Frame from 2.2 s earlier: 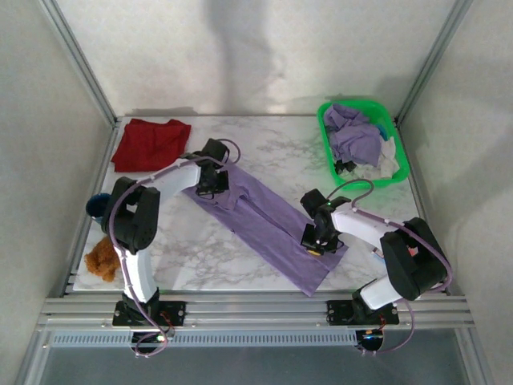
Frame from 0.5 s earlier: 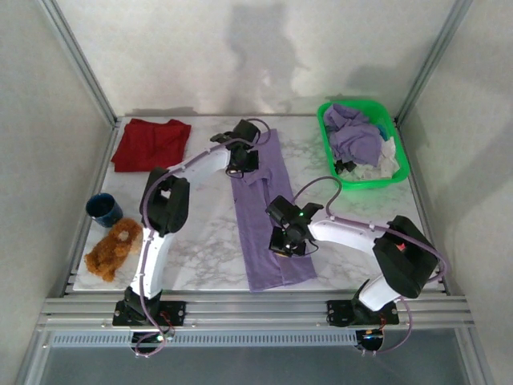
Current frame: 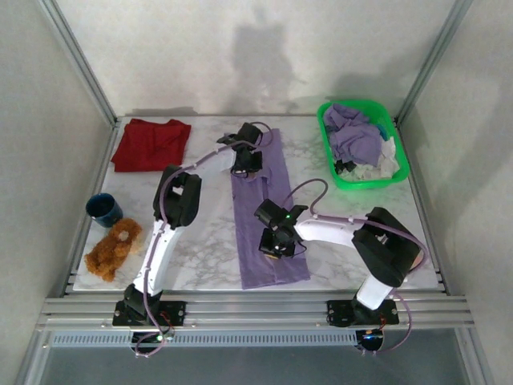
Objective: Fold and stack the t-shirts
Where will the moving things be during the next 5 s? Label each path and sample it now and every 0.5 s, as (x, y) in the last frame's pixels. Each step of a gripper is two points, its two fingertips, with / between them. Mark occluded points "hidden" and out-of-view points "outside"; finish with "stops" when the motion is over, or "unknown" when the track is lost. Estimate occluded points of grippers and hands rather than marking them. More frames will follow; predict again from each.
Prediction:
purple t-shirt with white lettering: (265, 211) (265, 201) (265, 201) (265, 201) (265, 201) (265, 201) (265, 201) (264, 197) (263, 188) (262, 178) (261, 174)
robot's left gripper: (255, 168)/(255, 168) (262, 157)/(263, 157) (233, 152)/(245, 150) (225, 252)/(237, 252) (229, 268)/(238, 266) (232, 269)/(240, 268) (232, 270)/(236, 270) (237, 259)/(237, 259) (237, 220)/(238, 220) (232, 195)/(233, 195) (228, 184)/(228, 184)
robot's right gripper: (269, 254)/(270, 254) (257, 234)/(257, 234) (299, 233)/(315, 238) (291, 263)/(306, 267) (289, 267)/(301, 270) (293, 270)/(305, 273) (293, 269)/(300, 271) (297, 266)/(297, 266) (296, 233)/(296, 234) (288, 203)/(288, 203) (281, 190)/(282, 190)

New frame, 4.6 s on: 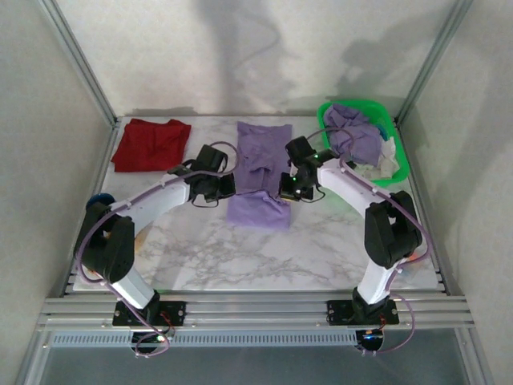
purple t-shirt with white lettering: (261, 176) (261, 174) (261, 172) (261, 172) (261, 172) (261, 172) (261, 172) (261, 185) (262, 198) (263, 212) (263, 207)
robot's left gripper: (232, 191)/(232, 191) (228, 182)/(228, 182) (230, 171)/(230, 171) (223, 168)/(235, 165) (213, 181)/(225, 178) (218, 212)/(229, 210) (225, 208)/(232, 206) (231, 212)/(231, 212) (231, 235)/(231, 235) (231, 254)/(231, 254) (233, 235)/(233, 235)
robot's right gripper: (285, 198)/(285, 198) (283, 189)/(283, 189) (285, 180)/(285, 180) (292, 177)/(301, 180) (289, 190)/(298, 193) (282, 218)/(293, 221) (281, 215)/(291, 218) (286, 219)/(289, 220) (292, 238)/(292, 238) (293, 258)/(293, 258) (295, 249)/(295, 249)

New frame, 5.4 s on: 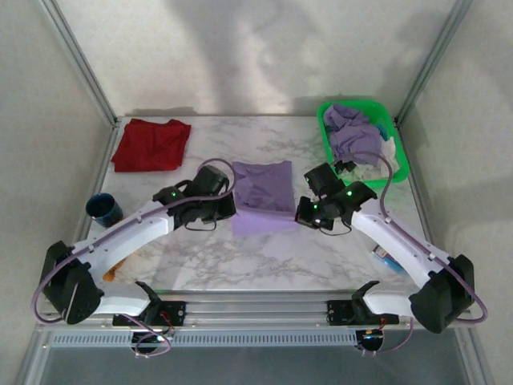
purple t-shirt with white lettering: (264, 198) (263, 194) (262, 193) (264, 189) (264, 183) (264, 184) (264, 187) stops
robot's left gripper: (232, 208)/(232, 208) (229, 184)/(229, 184) (228, 180)/(228, 180) (234, 171)/(234, 171) (225, 163)/(234, 158) (230, 173)/(238, 170) (239, 201)/(239, 201) (228, 189)/(231, 188) (234, 205)/(239, 204) (233, 166)/(243, 164) (240, 170)/(248, 169)
robot's right gripper: (300, 221)/(300, 221) (296, 194)/(296, 194) (292, 182)/(293, 182) (291, 172)/(292, 172) (283, 160)/(292, 164) (291, 180)/(300, 184) (287, 207)/(290, 208) (280, 189)/(291, 192) (283, 177)/(293, 178) (287, 175)/(299, 176) (291, 181)/(303, 182)

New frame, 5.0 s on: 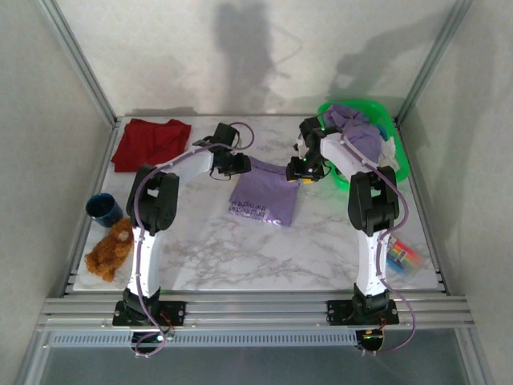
purple t-shirt with white lettering: (265, 191) (265, 191) (265, 190) (269, 166) (268, 164) (265, 165) (261, 173) (257, 201) stops
robot's left gripper: (240, 171)/(248, 169) (246, 171)/(246, 171) (245, 159)/(245, 159) (259, 145)/(259, 145) (245, 145)/(255, 141) (245, 151)/(249, 150) (244, 175)/(248, 174) (236, 218)/(243, 217) (224, 176)/(234, 173) (229, 188)/(236, 187) (232, 182)/(232, 182)
robot's right gripper: (291, 181)/(303, 182) (297, 182)/(297, 182) (298, 175)/(298, 175) (304, 164)/(304, 164) (294, 160)/(305, 161) (282, 165)/(287, 166) (276, 186)/(280, 187) (268, 227)/(276, 228) (283, 190)/(294, 193) (281, 189)/(290, 191) (285, 186)/(285, 186)

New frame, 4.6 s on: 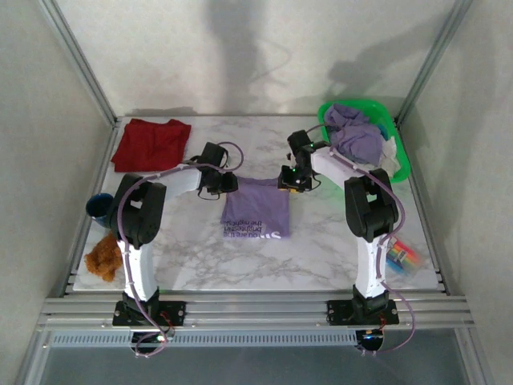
purple t-shirt with white lettering: (256, 208) (256, 205) (256, 203) (257, 193) (258, 183) (262, 177) (270, 170) (271, 172) (262, 171) (256, 167) (256, 167)
robot's left gripper: (231, 188)/(235, 187) (232, 179)/(232, 179) (230, 176)/(230, 176) (233, 165)/(233, 165) (242, 159)/(242, 159) (243, 160)/(243, 160) (245, 160)/(245, 160) (243, 164)/(243, 164) (236, 148)/(237, 148) stops
robot's right gripper: (282, 189)/(289, 190) (285, 184)/(285, 184) (284, 181)/(284, 181) (282, 175)/(282, 175) (278, 166)/(278, 166) (279, 150)/(279, 150) (274, 144)/(274, 144) (276, 151)/(276, 151) (278, 153)/(278, 153) (279, 154)/(279, 154) (284, 152)/(284, 152)

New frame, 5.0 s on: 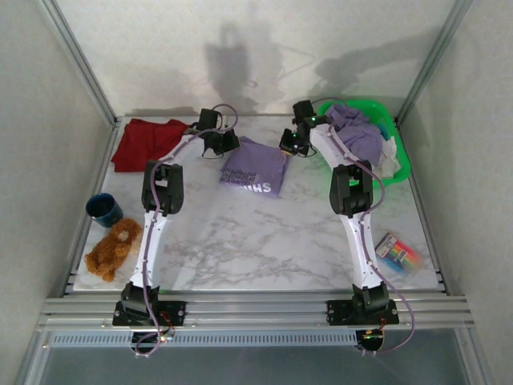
purple t-shirt with white lettering: (256, 167) (257, 164) (258, 161) (260, 158) (260, 158) (260, 157) (260, 157) (256, 164) (250, 175) stops
robot's left gripper: (239, 146)/(239, 146) (241, 146)/(241, 146) (242, 141)/(242, 141) (247, 131)/(247, 131) (243, 133)/(253, 126) (220, 127)/(234, 121) (225, 160)/(240, 156) (230, 175)/(236, 175) (221, 199)/(234, 199) (210, 170)/(225, 168) (219, 181)/(232, 179)
robot's right gripper: (285, 150)/(285, 151) (289, 147)/(289, 147) (289, 148)/(290, 148) (289, 148)/(289, 148) (286, 148)/(295, 152) (291, 127)/(306, 134) (299, 145)/(315, 153) (301, 147)/(317, 154) (303, 153)/(319, 160) stops

